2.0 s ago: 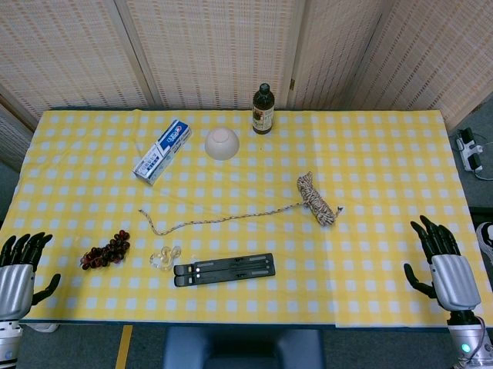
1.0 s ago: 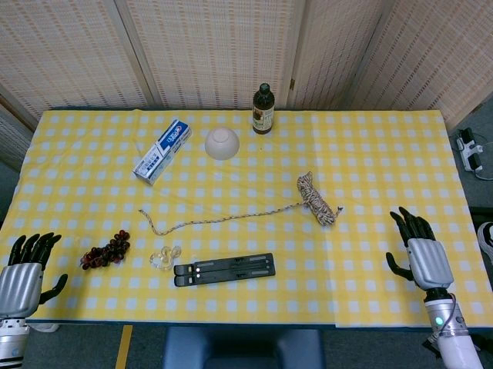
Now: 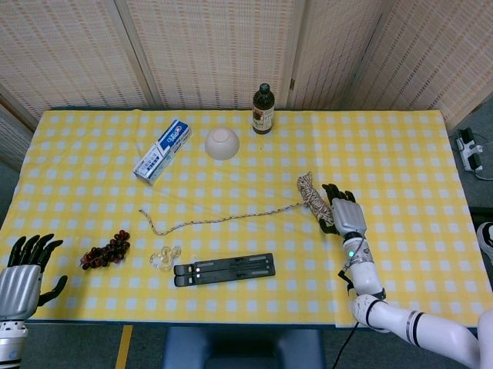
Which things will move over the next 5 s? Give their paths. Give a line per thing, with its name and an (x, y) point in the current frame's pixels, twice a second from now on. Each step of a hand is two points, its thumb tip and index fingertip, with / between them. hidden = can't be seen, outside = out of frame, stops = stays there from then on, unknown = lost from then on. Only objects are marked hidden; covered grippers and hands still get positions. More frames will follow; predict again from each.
coiled speckled rope: (287, 207) (280, 207) (272, 210) (276, 206) (277, 205) (276, 205) (273, 203) (268, 203) (269, 205) stops
left robot hand: (65, 277)/(62, 241) (65, 277)/(62, 241) (64, 277)/(61, 241) (65, 276)/(63, 241) (65, 277)/(63, 241) (70, 273)/(68, 238) (92, 254)/(96, 224) (129, 233)/(139, 216) (144, 231)/(149, 218) (148, 233)/(153, 224) (150, 234)/(154, 227)
right robot hand: (321, 220)/(323, 185) (311, 220)/(310, 187) (301, 226)/(293, 192) (310, 217)/(304, 184) (313, 205)/(310, 175) (311, 204)/(308, 187) (304, 203)/(301, 186) (300, 205)/(295, 188) (301, 208)/(297, 191) stops

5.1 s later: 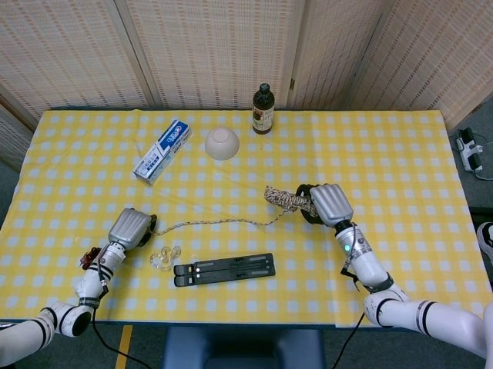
coiled speckled rope: (270, 208) (270, 208) (267, 208) (242, 228) (216, 254) (206, 240) (219, 202) (230, 193) (226, 212) (208, 247) (203, 258)
left robot hand: (150, 234)/(154, 228) (150, 234)/(154, 228) (153, 228)/(155, 221) (170, 220)/(172, 213) (195, 211)/(197, 205) (206, 232)/(209, 224) (177, 258)/(180, 251) (154, 250)/(156, 244) (152, 232)/(154, 226) (172, 224)/(175, 217) (195, 213)/(197, 206)
right robot hand: (302, 210)/(297, 194) (302, 210)/(298, 194) (296, 212)/(292, 195) (266, 237)/(258, 220) (233, 267)/(222, 249) (215, 250)/(210, 232) (230, 211)/(233, 191) (243, 205)/(245, 184) (245, 225)/(242, 203) (227, 259)/(218, 236) (218, 271)/(211, 250)

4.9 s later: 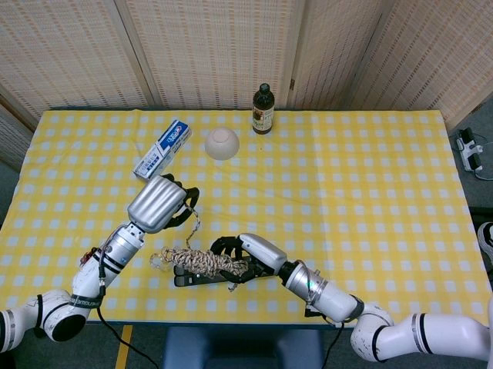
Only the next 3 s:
coiled speckled rope: (204, 259) (200, 250) (200, 224) (213, 195) (227, 197) (250, 208) (260, 218)
left robot hand: (190, 211)/(193, 204) (209, 223)/(211, 217) (204, 239)/(206, 231) (191, 244)/(192, 237) (161, 231)/(163, 218) (109, 224)/(114, 187) (75, 246)/(76, 211)
right robot hand: (221, 272)/(213, 251) (210, 263)/(203, 242) (208, 240)/(202, 217) (219, 213)/(222, 193) (238, 211)/(238, 190) (260, 220)/(258, 198) (271, 229)/(268, 208)

